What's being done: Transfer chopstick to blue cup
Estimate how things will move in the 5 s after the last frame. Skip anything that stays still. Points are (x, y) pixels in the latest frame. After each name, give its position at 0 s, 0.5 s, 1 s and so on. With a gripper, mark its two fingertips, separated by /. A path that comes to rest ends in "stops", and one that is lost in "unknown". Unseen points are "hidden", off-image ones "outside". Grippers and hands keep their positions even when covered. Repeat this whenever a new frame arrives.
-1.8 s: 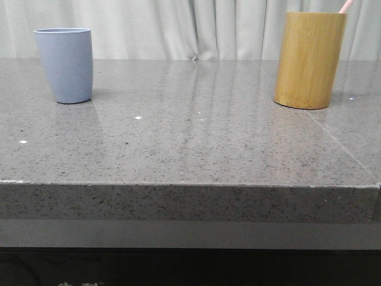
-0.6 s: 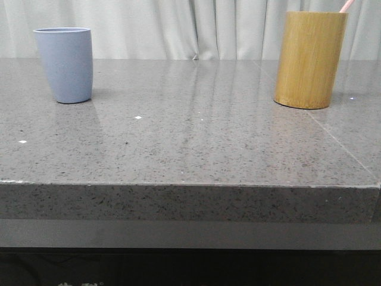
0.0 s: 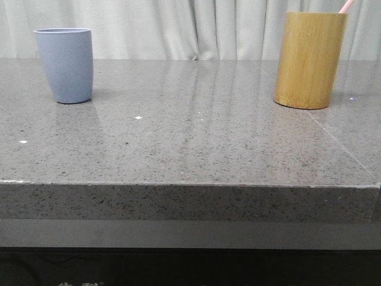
blue cup: (67, 64) (67, 64) (67, 64) (67, 64) (67, 64) (67, 64) (74, 55) (145, 28) (189, 54) (191, 63) (192, 66)
black gripper: outside outside outside outside (2, 11)/(54, 17) (26, 42)/(51, 44) (43, 37)/(55, 40) (115, 5)/(126, 9) (162, 36)/(172, 39) (164, 44)/(178, 46) (161, 28)/(184, 30)

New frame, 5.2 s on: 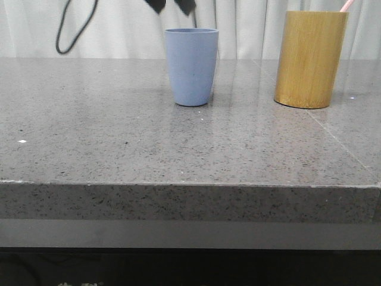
pink chopstick: (329, 33) (329, 33) (329, 32) (330, 26) hidden (190, 16) (203, 24) (212, 31) stops

